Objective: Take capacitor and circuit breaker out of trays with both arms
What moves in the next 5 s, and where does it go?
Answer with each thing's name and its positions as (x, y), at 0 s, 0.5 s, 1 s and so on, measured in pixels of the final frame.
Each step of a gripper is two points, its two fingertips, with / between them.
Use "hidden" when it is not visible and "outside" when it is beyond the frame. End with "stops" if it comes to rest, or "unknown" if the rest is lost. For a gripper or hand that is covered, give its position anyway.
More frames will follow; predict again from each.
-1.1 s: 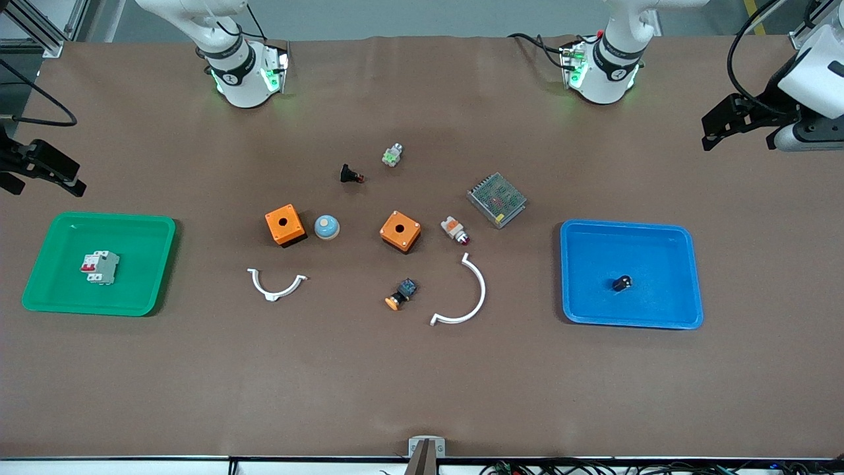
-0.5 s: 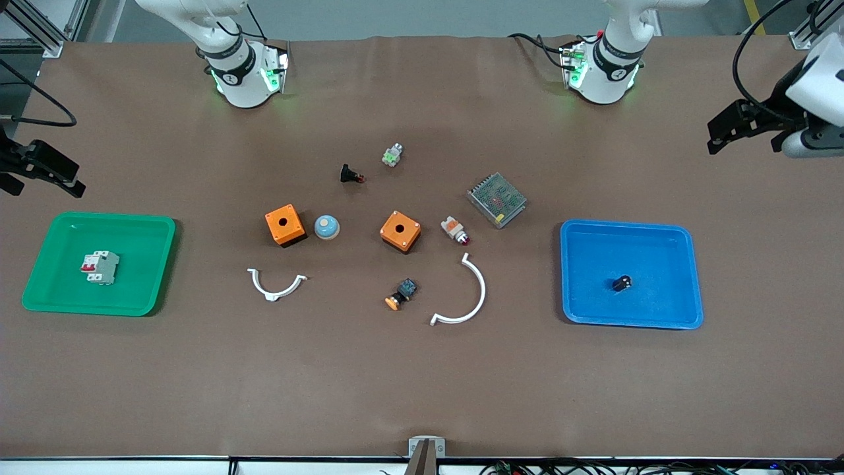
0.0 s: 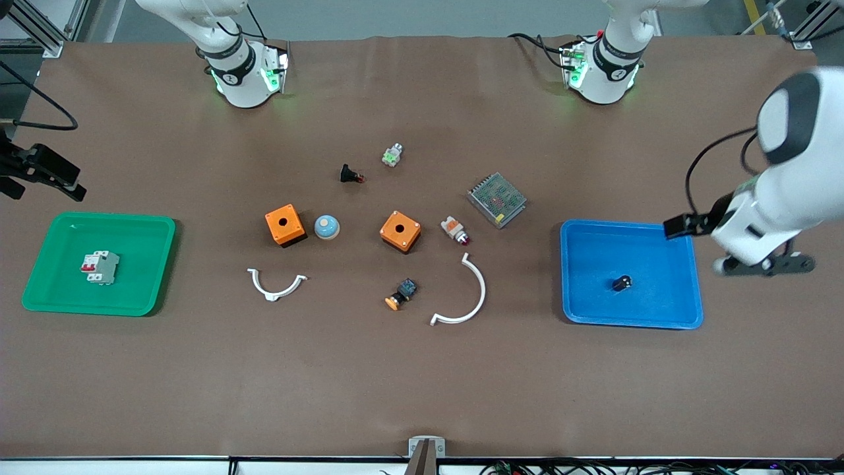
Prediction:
white and red circuit breaker: (100, 267) (100, 267) (100, 267) (100, 267) (100, 267) (100, 267) (100, 267) (100, 267) (101, 266) (107, 265) (127, 277)
small black capacitor: (621, 282) (621, 282) (621, 282) (621, 282) (621, 282) (621, 282) (625, 279) (608, 267) (520, 247) (459, 246) (446, 267)
robot's left gripper: (666, 239)/(714, 236) (632, 271)/(673, 269) (622, 276)/(656, 274) (616, 281)/(640, 280) (620, 282)/(634, 281) (622, 282)/(634, 281) (624, 282)/(637, 281) (613, 267)/(626, 265) (523, 246)/(536, 242) (467, 251)/(479, 247) (455, 279)/(467, 275)
robot's right gripper: (25, 195)/(82, 197) (34, 204)/(89, 206) (57, 221)/(109, 223) (61, 254)/(107, 255) (21, 276)/(66, 271) (38, 282)/(77, 279) (66, 275)/(101, 274) (72, 272)/(101, 272) (87, 268)/(101, 269) (89, 266)/(103, 266) (89, 280)/(106, 279)

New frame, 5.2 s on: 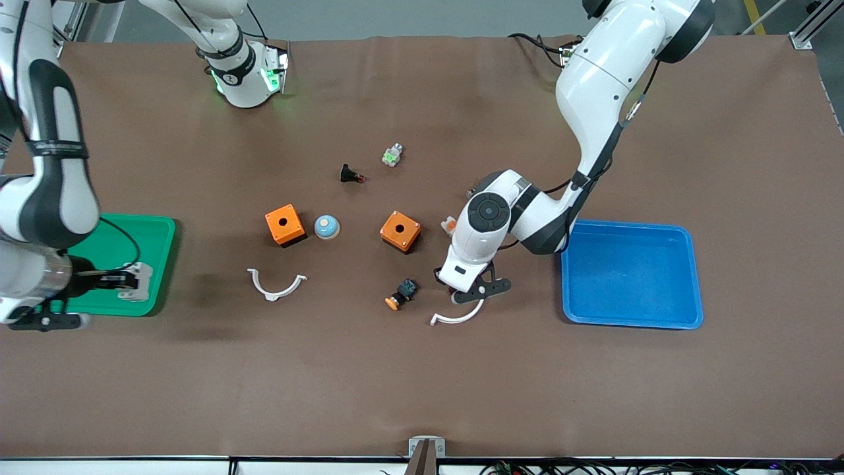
white and red circuit breaker: (135, 281) (223, 262) (301, 246) (336, 252) (349, 253) stops
robot's left gripper: (450, 283)/(462, 280) (441, 292)/(470, 284) (472, 314)/(509, 302) (582, 319)/(625, 303) (715, 270)/(773, 256) (749, 213)/(806, 202) (737, 181)/(793, 172) (708, 166)/(765, 161) (704, 163)/(759, 158) (709, 156)/(765, 152) (707, 156)/(764, 151)
robot's right gripper: (117, 284)/(134, 284) (211, 266)/(229, 261) (289, 243)/(306, 240) (327, 247)/(343, 246) (342, 249)/(358, 249) (345, 253)/(360, 254) (322, 237)/(358, 239) (232, 184)/(276, 186) (138, 179)/(182, 177) (104, 174)/(154, 171) (73, 179)/(126, 177)

